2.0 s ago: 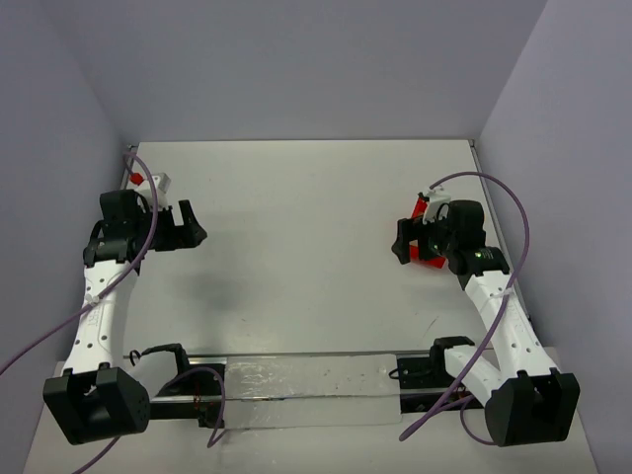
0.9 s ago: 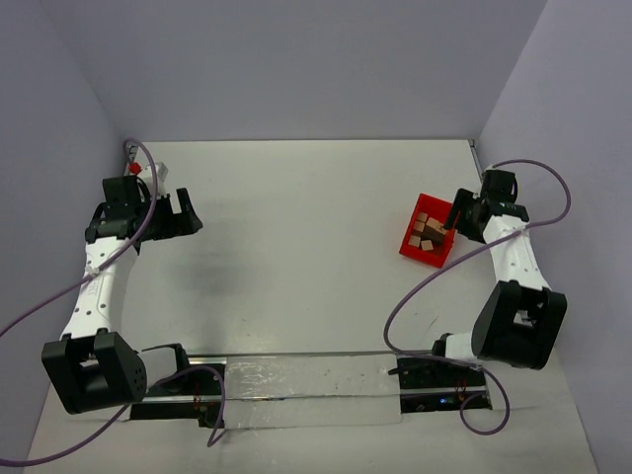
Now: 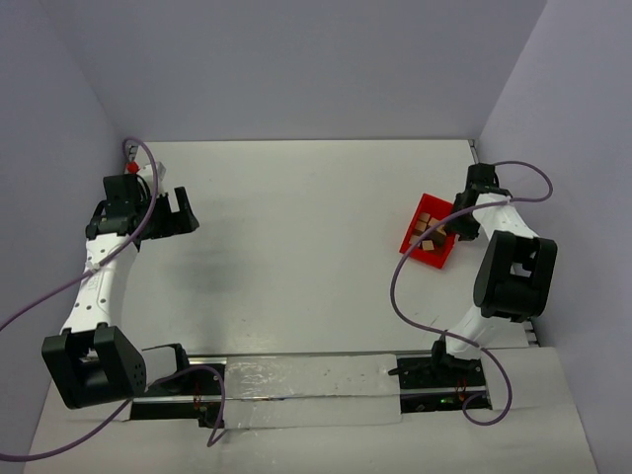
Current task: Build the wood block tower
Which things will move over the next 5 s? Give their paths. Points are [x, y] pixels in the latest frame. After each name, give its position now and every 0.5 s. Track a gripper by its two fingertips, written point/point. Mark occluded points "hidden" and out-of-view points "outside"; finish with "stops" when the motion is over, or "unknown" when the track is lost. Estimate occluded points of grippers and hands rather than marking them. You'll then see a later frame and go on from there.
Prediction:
red plastic bin: [431, 231] [414, 224] [398, 218] [374, 217] [345, 219] [322, 217] [305, 221] [303, 219] [319, 180] [377, 183] [440, 207]
long light wood block: [438, 227] hidden hidden hidden hidden hidden hidden hidden hidden [298, 250] [298, 250]
dark brown arch block: [434, 236] hidden hidden hidden hidden hidden hidden hidden [278, 253] stops
light wood cube: [425, 217] [405, 213] [385, 208] hidden hidden hidden hidden [271, 240] stops
light wood cube: [421, 227] [405, 223] [389, 219] hidden hidden hidden hidden [284, 233] hidden [284, 233] [284, 233]
light wood cube: [415, 241] [404, 240] [393, 238] hidden hidden hidden hidden hidden hidden [311, 254] [311, 254]
light wood cube with letter: [428, 245] [416, 238] [405, 231] hidden hidden hidden hidden hidden [294, 266] stops
light wood cube: hidden hidden [385, 204] hidden hidden hidden hidden [265, 268] stops
light wood cube: hidden hidden [389, 228] hidden hidden hidden hidden [267, 294] stops
robot's left gripper: [166, 228]/[197, 223] [166, 228]/[197, 222] [163, 221]/[195, 216] [156, 223]/[188, 216] [152, 223]/[184, 215] [153, 225]/[185, 217] [155, 229]/[186, 221] [156, 230]/[187, 222] [156, 230]/[187, 222] [160, 227]/[191, 222] [172, 223]/[200, 222]
robot's right gripper: [450, 234]/[461, 239] [452, 233]/[455, 235] [420, 200]/[424, 199] [380, 209]/[383, 206] [341, 213]/[343, 210] [318, 216]/[318, 213] [298, 223]/[297, 222] [296, 223]/[294, 221] [319, 173]/[321, 171] [384, 164]/[388, 162] [459, 207]/[462, 206]

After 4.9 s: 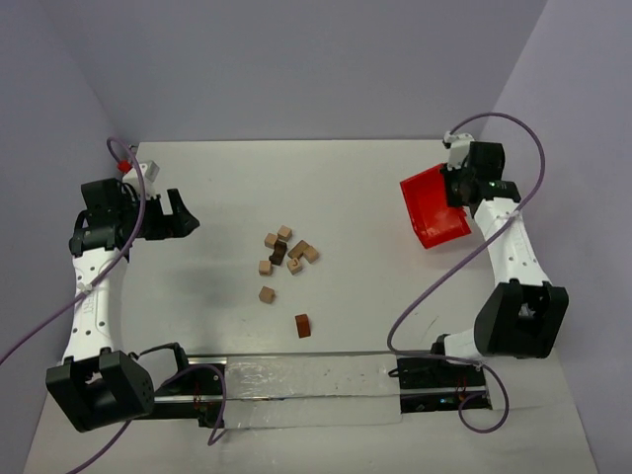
red plastic bin: [434, 205] [454, 212] [458, 216] stops
robot's left gripper: [169, 223]/[198, 222] [176, 223]/[203, 222] [175, 223]/[201, 222] [175, 221]/[201, 220] [210, 218]/[230, 228] [243, 220]/[260, 232] [268, 226]/[283, 238] [286, 232]/[298, 243] [291, 239]/[302, 250] [291, 243]/[301, 254] [294, 245]/[304, 256]
robot's right gripper: [446, 196]/[450, 195] [473, 210]/[476, 210] [471, 211]/[474, 211] [461, 216]/[489, 216] [432, 193]/[463, 179] [412, 230]/[441, 216] [413, 232]/[443, 221] [412, 230]/[443, 220] stops

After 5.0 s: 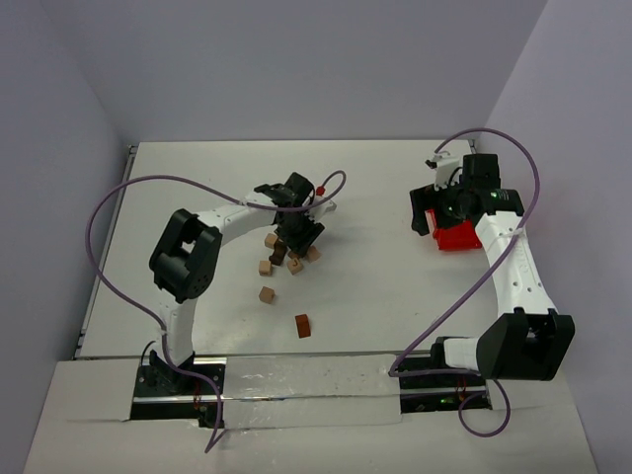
long light wood block: [298, 250] [296, 248] [280, 229] [261, 220] hidden hidden [307, 243] [306, 251] stops
dark brown arch block: [278, 253] [278, 253] [278, 253] [278, 253] [286, 265] [291, 281] [286, 284] stops
light wood cube: [271, 240] [271, 240] [271, 240] [271, 240] [285, 253] [298, 272] [295, 278] stops
light wood cube: hidden hidden hidden [284, 233] [302, 246] [323, 266] [325, 272] stops
light wood cube: [313, 254] [314, 253] [314, 253] [314, 253] [321, 260] [332, 274] [334, 279] stops
light wood cube with letter: [294, 266] [294, 266] [294, 266] [294, 266] [296, 278] [293, 296] [289, 302] stops
robot's left gripper: [293, 245]/[304, 256] [297, 248]/[302, 254] [272, 201]/[277, 206] [258, 219]/[263, 223] [279, 236]/[284, 242] [310, 259]/[313, 266] [303, 239]/[307, 245] [306, 250]/[307, 257] [302, 249]/[302, 256] [304, 241]/[303, 255] [295, 216]/[296, 235]
robot's right gripper: [413, 226]/[444, 215] [415, 225]/[445, 214] [413, 221]/[443, 210] [413, 222]/[442, 211] [412, 224]/[442, 213] [413, 227]/[443, 216] [409, 227]/[438, 217] [407, 228]/[435, 217] [407, 230]/[435, 220] [407, 231]/[434, 221] [393, 246]/[417, 230]

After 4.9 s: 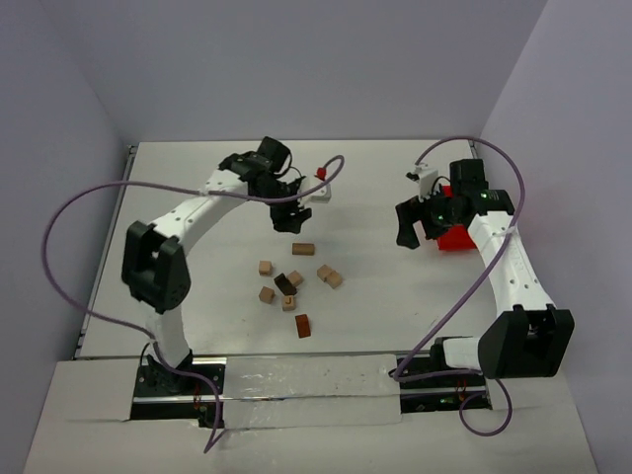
light wood cube: [325, 273] [325, 273] [325, 273] [325, 273] [319, 265] [310, 252] [299, 240] [294, 239] [297, 242] stops
robot's left gripper: [299, 215]/[300, 233] [311, 246]/[305, 267] [326, 254]/[315, 271] [328, 260]/[316, 275] [328, 268]/[323, 274] [308, 240]/[306, 248] [293, 228]/[293, 235] [295, 233]/[295, 241] [298, 236]/[298, 243] stops
robot's right gripper: [398, 242]/[423, 227] [393, 265]/[415, 248] [411, 268]/[437, 255] [414, 266]/[440, 254] [415, 266]/[441, 255] [414, 258]/[441, 247] [414, 250]/[441, 239] stops

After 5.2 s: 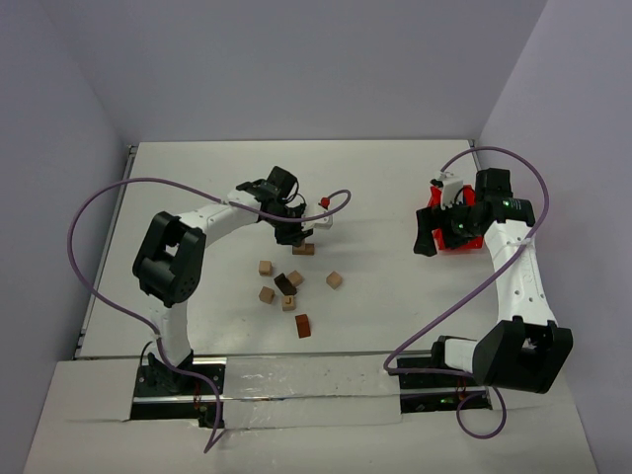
robot's left gripper: [300, 238]/[300, 245] [300, 238]/[300, 246] [299, 239]/[299, 246] [298, 239]/[298, 247] [300, 225]/[301, 245] [260, 182]/[273, 205] [236, 198]/[251, 213] [235, 201]/[250, 216] [229, 205]/[245, 219] [225, 207]/[241, 222] [226, 209]/[242, 223]
robot's right gripper: [415, 250]/[443, 239] [415, 250]/[443, 239] [415, 250]/[442, 239] [415, 250]/[442, 239] [406, 253]/[431, 239] [358, 268]/[377, 248] [334, 282]/[351, 262] [331, 294]/[344, 277] [339, 280]/[342, 275] [332, 283]/[343, 262] [333, 283]/[341, 272]

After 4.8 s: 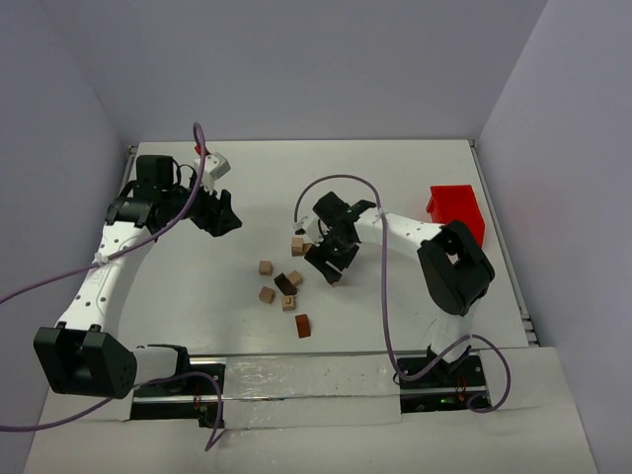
light wood cube: [333, 278] [331, 258] [330, 237] [329, 225] hidden [308, 243] stops
robot's left gripper: [225, 208]/[242, 223] [226, 210]/[242, 224] [231, 211]/[244, 226] [232, 208]/[244, 220] [229, 205]/[245, 220] [228, 203]/[245, 219] [227, 203]/[245, 218] [227, 203]/[244, 219] [227, 203]/[244, 219] [225, 202]/[243, 218] [229, 222]/[240, 245]
robot's right gripper: [330, 282]/[341, 265] [334, 279]/[339, 270] [339, 226]/[340, 216] [328, 238]/[326, 229] [323, 251]/[321, 242] [318, 250]/[316, 241] [315, 249]/[313, 240] [314, 251]/[312, 241] [313, 253]/[311, 240] [311, 258]/[307, 237] [317, 236]/[320, 206]

